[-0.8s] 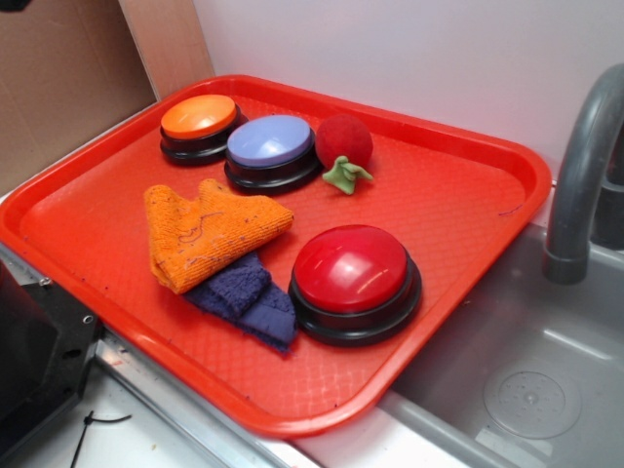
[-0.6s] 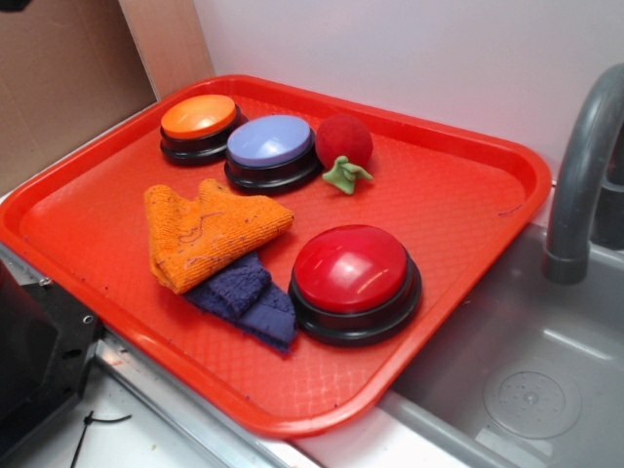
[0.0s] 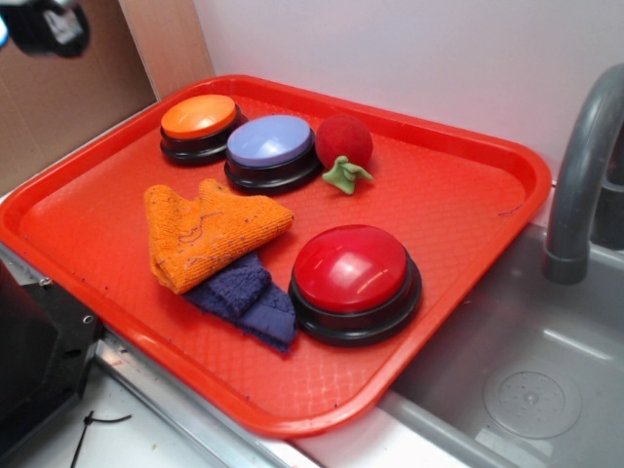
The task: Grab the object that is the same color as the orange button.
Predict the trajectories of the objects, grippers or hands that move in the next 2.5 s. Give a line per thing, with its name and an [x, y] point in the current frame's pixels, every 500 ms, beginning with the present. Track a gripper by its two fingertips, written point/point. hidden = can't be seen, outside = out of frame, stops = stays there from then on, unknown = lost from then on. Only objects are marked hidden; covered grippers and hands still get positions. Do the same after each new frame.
orange cloth: [209, 233] [209, 233] [209, 233] [212, 235] [197, 213] [177, 185]
robot's right gripper: [6, 48]/[73, 48] [79, 142]/[160, 136] [120, 209]/[200, 199] [142, 241]/[216, 231] [165, 246]/[201, 240] [149, 186]/[170, 187]

